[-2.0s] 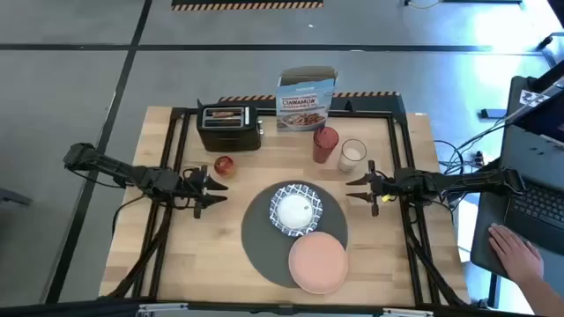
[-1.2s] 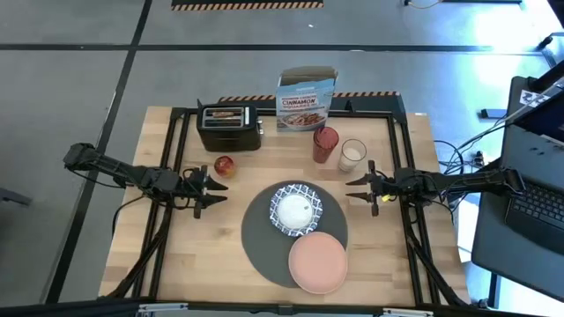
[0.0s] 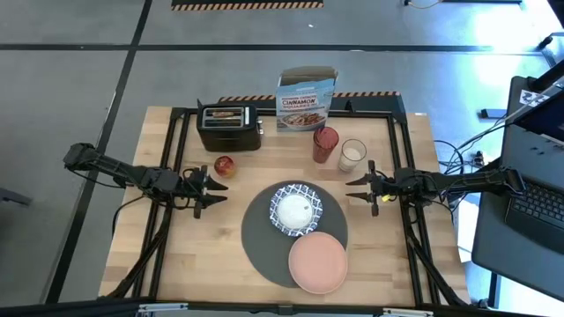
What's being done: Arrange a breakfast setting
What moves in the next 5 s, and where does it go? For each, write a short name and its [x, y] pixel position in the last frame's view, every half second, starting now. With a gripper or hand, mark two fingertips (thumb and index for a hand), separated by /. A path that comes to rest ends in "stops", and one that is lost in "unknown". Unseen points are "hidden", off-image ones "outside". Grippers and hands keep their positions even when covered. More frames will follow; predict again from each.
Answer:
robot's left gripper: [229, 190]/[228, 199] [229, 190]/[228, 199] [229, 190]/[228, 199] [229, 182]/[229, 189] [182, 121]/[172, 120] [192, 126]/[187, 142] [245, 126]/[248, 137] [254, 133]/[256, 143] [254, 134]/[256, 143] [254, 124]/[256, 132] [253, 121]/[256, 128]
robot's right gripper: [346, 193]/[346, 186] [346, 192]/[346, 186] [353, 180]/[351, 176] [385, 145]/[383, 138] [325, 111]/[331, 103] [315, 98]/[319, 89] [352, 105]/[357, 93] [356, 103]/[365, 81] [349, 110]/[354, 94] [335, 113]/[339, 99] [330, 117]/[331, 105]

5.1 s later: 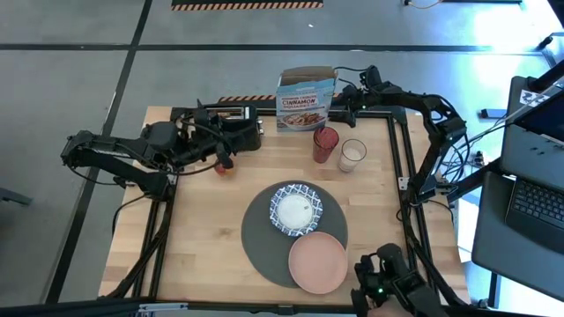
blue cinnamon cereal bag: [305, 100] [305, 100] [300, 100] [299, 102] [296, 103] [288, 101] [287, 101] [294, 91] [305, 77] [326, 82] [296, 126]
human hand: [368, 304]/[381, 292] [357, 305]/[370, 293] [350, 306]/[364, 295] [349, 306]/[362, 295] [348, 306]/[361, 294] [348, 304]/[361, 292] [349, 304]/[362, 292] outside outside outside outside
robot's left gripper: [253, 121]/[256, 128] [253, 121]/[256, 127] [253, 121]/[256, 127] [254, 122]/[256, 128] [254, 123]/[257, 129] [254, 123]/[257, 129] [254, 123]/[257, 129] [254, 119]/[257, 125] [250, 117]/[253, 124] [225, 109]/[227, 117] [228, 116]/[229, 125]
robot's right gripper: [329, 119]/[329, 107] [320, 120]/[320, 107] [313, 127]/[312, 113] [312, 124]/[311, 116] [311, 121]/[311, 116] [310, 117]/[309, 112] [310, 117]/[309, 112] [312, 106]/[311, 100] [323, 91]/[322, 84] [335, 98]/[334, 89] [333, 124]/[334, 115]

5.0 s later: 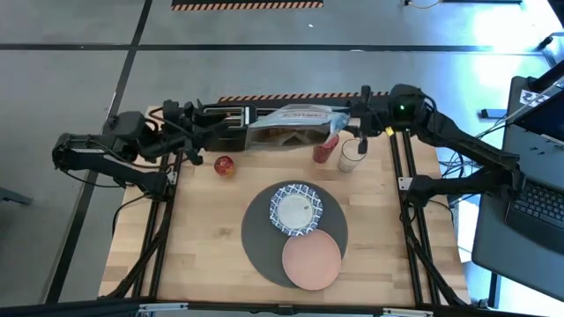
blue cinnamon cereal bag: [296, 126] [324, 122] [340, 131] [346, 131] [352, 137] [351, 150] [349, 153] [348, 152] [347, 150] stops
robot's left gripper: [228, 116]/[229, 125] [229, 124]/[229, 133] [231, 126]/[230, 136] [232, 128]/[231, 138] [231, 125]/[232, 135] [231, 125]/[231, 135] [230, 123]/[231, 133] [232, 120]/[235, 130] [240, 123]/[243, 133] [239, 120]/[243, 129] [239, 118]/[242, 127]
robot's right gripper: [333, 124]/[334, 115] [362, 128]/[364, 119] [379, 137]/[381, 128] [384, 138]/[385, 129] [395, 133]/[396, 124] [389, 145]/[388, 136] [387, 142]/[385, 134] [392, 131]/[391, 123] [386, 135]/[383, 128] [383, 131]/[380, 124] [380, 129]/[376, 122]

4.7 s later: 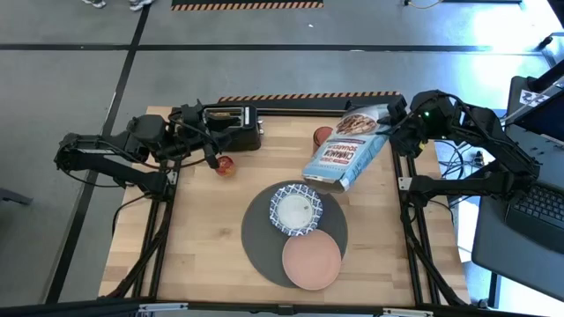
blue cinnamon cereal bag: [346, 149] [344, 147] [339, 152] [336, 154] [335, 155] stops
robot's right gripper: [382, 131]/[378, 124] [379, 127]/[375, 121] [371, 131]/[367, 125] [365, 130]/[362, 124] [363, 135]/[359, 130] stops

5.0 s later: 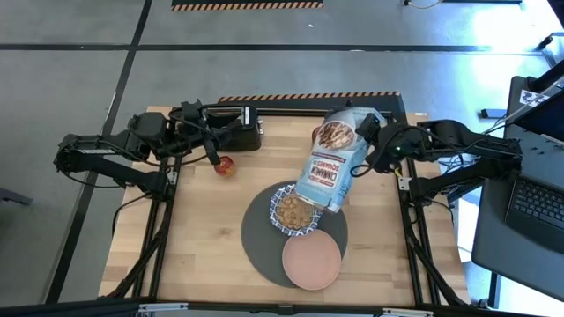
blue cinnamon cereal bag: [334, 158] [335, 154] [335, 155] [334, 156] [334, 157] [333, 156] [332, 156] [329, 157] [325, 147] [317, 122] [309, 75]
robot's right gripper: [363, 136]/[358, 131] [364, 133]/[359, 128] [362, 136]/[357, 131] [362, 137]/[358, 132] [363, 135]/[358, 131] [363, 134]/[359, 129] [362, 134]/[359, 131] [362, 134]/[359, 131] [364, 128]/[363, 123] [361, 111]/[361, 105] [347, 85]/[347, 80]

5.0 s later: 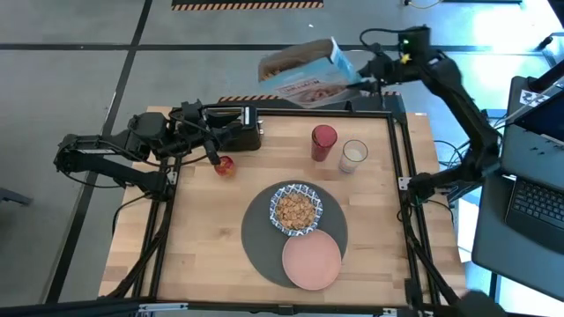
blue cinnamon cereal bag: [309, 75] [310, 80] [310, 87] [303, 98] [296, 105] [299, 107] [302, 109] stops
robot's left gripper: [239, 116]/[243, 125] [239, 116]/[243, 125] [237, 110]/[240, 118] [236, 106]/[240, 114] [249, 109]/[253, 116] stops
robot's right gripper: [347, 85]/[347, 80] [336, 88]/[337, 84] [338, 106]/[338, 103] [331, 111]/[331, 108] [317, 125]/[317, 122] [318, 127]/[318, 124] [318, 130]/[318, 123] [320, 125]/[319, 117] [324, 134]/[323, 123] [326, 129]/[326, 117] [337, 126]/[338, 114]

